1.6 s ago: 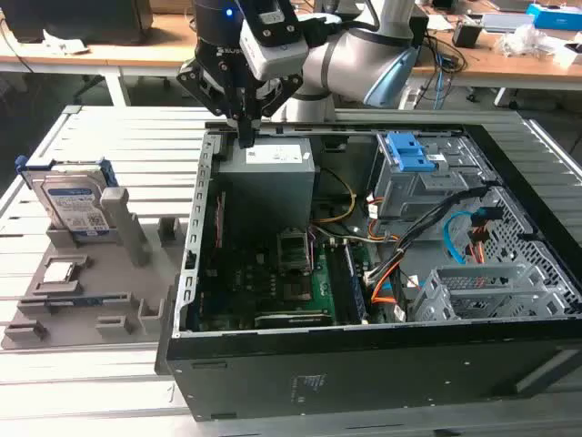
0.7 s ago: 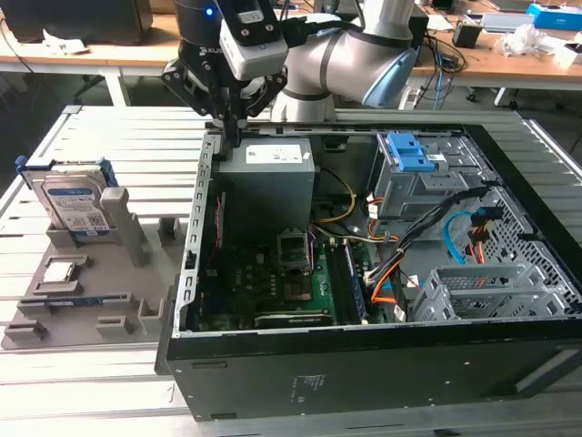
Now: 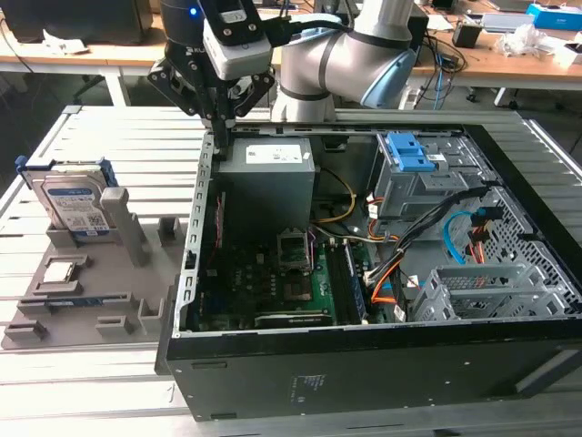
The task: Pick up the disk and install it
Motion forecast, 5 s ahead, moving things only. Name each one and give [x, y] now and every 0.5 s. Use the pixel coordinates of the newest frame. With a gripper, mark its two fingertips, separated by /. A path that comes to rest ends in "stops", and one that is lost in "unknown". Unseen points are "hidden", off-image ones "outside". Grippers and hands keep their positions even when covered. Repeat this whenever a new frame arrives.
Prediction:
gripper: [227, 144]/[226, 144] [219, 144]/[219, 144] [211, 144]/[211, 144] [204, 144]/[204, 144] [197, 144]/[197, 144] [191, 144]/[191, 144] [184, 144]/[184, 144] [176, 144]/[176, 144] [168, 144]/[168, 144] [162, 144]/[162, 144] [154, 144]/[154, 144]

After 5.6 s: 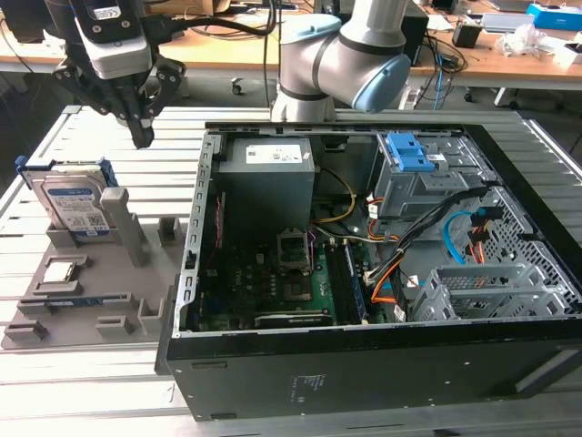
gripper: [147, 144]/[146, 144] [140, 144]/[140, 144] [135, 144]/[134, 144] [129, 144]/[129, 144] [122, 144]/[122, 144] [116, 144]/[116, 144] [110, 145]/[110, 145] [101, 145]/[101, 145] [93, 145]/[93, 145] [85, 145]/[85, 145] [78, 145]/[78, 145]

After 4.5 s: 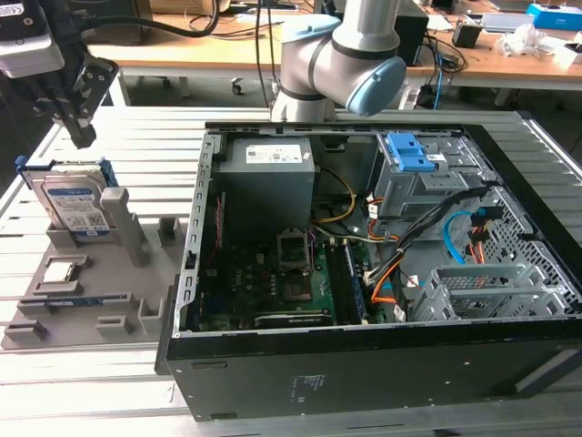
gripper: [85, 145]/[85, 145] [78, 145]/[78, 145] [69, 145]/[69, 145] [59, 145]/[59, 145] [50, 145]/[50, 145] [42, 145]/[42, 145] [34, 145]/[33, 145] [24, 145]/[24, 145] [17, 145]/[17, 145] [8, 145]/[8, 145] [3, 145]/[3, 145]

